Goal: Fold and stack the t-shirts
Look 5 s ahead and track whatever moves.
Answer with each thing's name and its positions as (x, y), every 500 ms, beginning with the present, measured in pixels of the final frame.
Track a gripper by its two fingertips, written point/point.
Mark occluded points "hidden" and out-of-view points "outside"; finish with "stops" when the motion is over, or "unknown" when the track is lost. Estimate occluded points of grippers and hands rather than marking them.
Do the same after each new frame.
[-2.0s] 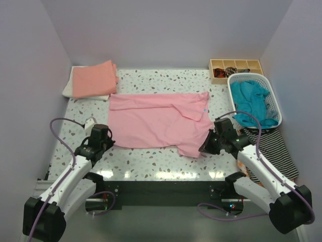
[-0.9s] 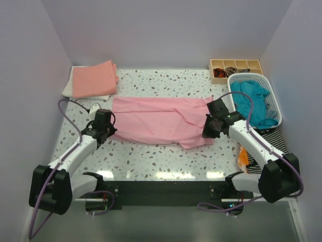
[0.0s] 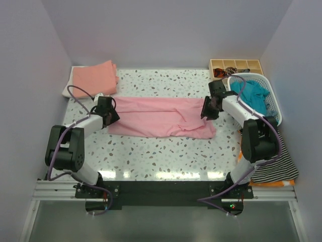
robot's left gripper: (110, 121)/(116, 117) (113, 110)/(121, 106) (121, 116)/(129, 112) stops
robot's right gripper: (202, 117)/(207, 119) (198, 116)/(205, 118) (195, 125)/(202, 129) (195, 123)/(202, 127) (199, 120)/(199, 120) (195, 110)/(199, 111) (198, 116)/(206, 119) (195, 121)/(203, 125) (198, 125)/(198, 125) (197, 113)/(197, 113) (196, 105)/(205, 108)

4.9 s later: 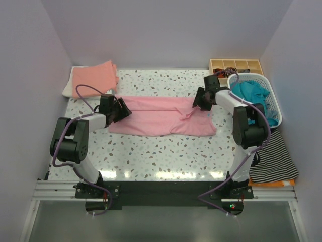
robot's left gripper: (123, 116)/(131, 112) (124, 116)/(132, 112) (124, 116)/(132, 112) (123, 116)/(131, 113) (119, 120)/(127, 116) (119, 121)/(127, 117) (122, 128)/(130, 124) (115, 128)/(124, 125) (115, 128)/(124, 125) (122, 103)/(131, 100) (126, 112)/(134, 109)
robot's right gripper: (194, 106)/(201, 109) (197, 104)/(204, 106) (188, 119)/(194, 120) (184, 112)/(190, 114) (184, 108)/(192, 110) (192, 119)/(201, 120) (195, 128)/(204, 129) (204, 131)/(213, 132) (206, 128)/(216, 128) (196, 112)/(206, 114) (190, 113)/(200, 115)

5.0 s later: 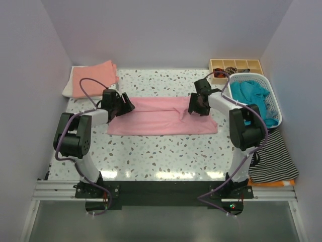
pink t-shirt: (163, 115) (162, 119) (162, 124) (163, 126) (162, 126) (161, 126) (160, 124) (164, 121) stops
robot's left gripper: (126, 110)/(134, 107) (134, 128)/(142, 125) (151, 147)/(159, 146) (155, 98)/(166, 100) (170, 85)/(177, 86) (171, 86)/(177, 87) (161, 82)/(168, 82) (158, 80)/(165, 80) (150, 61)/(159, 63) (155, 78)/(163, 78) (144, 76)/(152, 75)
robot's right gripper: (191, 113)/(200, 115) (182, 102)/(191, 103) (165, 90)/(173, 93) (188, 71)/(197, 73) (170, 123)/(179, 123) (157, 148)/(166, 147) (163, 147)/(174, 145) (170, 140)/(181, 137) (176, 119)/(189, 117) (169, 91)/(181, 92) (165, 93)/(177, 93)

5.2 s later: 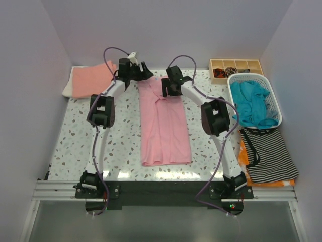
robot's left gripper: (145, 75)/(153, 74) (145, 74)/(153, 74) (145, 74)/(154, 73) (146, 74)/(154, 73) (139, 68)/(149, 68) (138, 128)/(149, 128) (133, 153)/(142, 151) (135, 164)/(143, 161) (141, 165)/(146, 164) (144, 167)/(145, 166) (145, 160)/(145, 160)
robot's right gripper: (165, 95)/(177, 94) (165, 91)/(177, 89) (164, 100)/(175, 98) (166, 102)/(178, 100) (176, 101)/(189, 100) (186, 141)/(199, 140) (188, 158)/(200, 159) (187, 163)/(198, 165) (181, 162)/(190, 165) (182, 164)/(183, 165) (183, 161)/(183, 161)

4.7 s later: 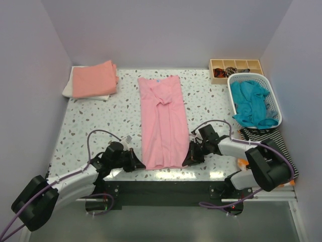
pink t-shirt: (164, 123) (163, 118) (163, 113) (163, 109) (164, 106) (164, 105) (164, 105) (164, 105) (164, 105) (167, 107) (169, 108)
robot's left gripper: (145, 167)/(145, 167) (147, 154)/(147, 154) (150, 139)/(150, 139) (144, 125)/(144, 125) (149, 114)/(149, 114) (134, 106)/(143, 105) (150, 108)/(156, 108) (158, 119)/(162, 118) (157, 109)/(162, 109) (146, 104)/(153, 105) (148, 96)/(154, 98)
robot's right gripper: (183, 165)/(183, 165) (183, 157)/(183, 157) (178, 137)/(178, 137) (180, 121)/(180, 121) (177, 113)/(178, 113) (179, 102)/(186, 104) (172, 108)/(178, 109) (169, 114)/(176, 116) (172, 108)/(179, 109) (176, 110)/(183, 111) (178, 108)/(186, 109)

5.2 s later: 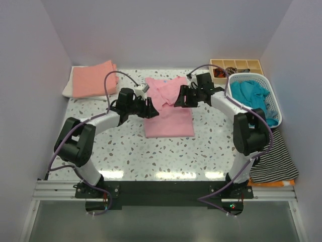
pink t-shirt: (169, 108) (169, 106) (169, 106) (169, 106) (169, 106) (169, 106) (168, 108) (167, 112) (167, 117) stops
robot's left gripper: (153, 112)/(158, 113) (154, 118)/(160, 119) (153, 117)/(159, 118) (148, 107)/(157, 109) (139, 131)/(148, 132) (146, 132)/(153, 132) (151, 134)/(151, 134) (147, 147)/(148, 147) (144, 146)/(151, 146) (150, 148)/(150, 148) (149, 144)/(149, 144)
robot's right gripper: (174, 106)/(182, 107) (168, 115)/(174, 116) (171, 116)/(178, 117) (179, 108)/(188, 108) (191, 126)/(199, 127) (188, 129)/(195, 132) (187, 132)/(187, 132) (188, 142)/(191, 144) (189, 143)/(194, 146) (187, 147)/(187, 147) (188, 144)/(188, 144)

